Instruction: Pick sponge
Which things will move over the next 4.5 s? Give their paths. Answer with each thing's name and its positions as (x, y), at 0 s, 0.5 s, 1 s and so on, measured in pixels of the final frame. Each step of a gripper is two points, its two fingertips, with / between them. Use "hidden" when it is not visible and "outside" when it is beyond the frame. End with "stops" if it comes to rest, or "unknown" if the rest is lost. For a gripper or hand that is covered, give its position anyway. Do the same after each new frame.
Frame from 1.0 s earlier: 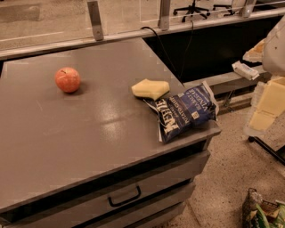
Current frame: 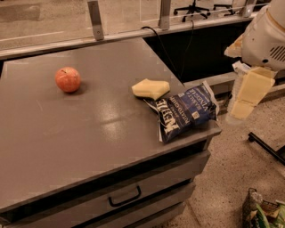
yellow sponge: (151, 89) (151, 89) (151, 89) (151, 89) (151, 89) (151, 89) (151, 89) (148, 88) (147, 83) (145, 75)
robot gripper: (234, 122)/(225, 54) (216, 117)/(209, 53) (202, 115)/(198, 56) (191, 115)/(188, 62) (177, 115)/(176, 66) (164, 113)/(165, 69) (155, 109)/(156, 78) (154, 104)/(154, 85) (155, 93)/(154, 82) (155, 84)/(153, 72)

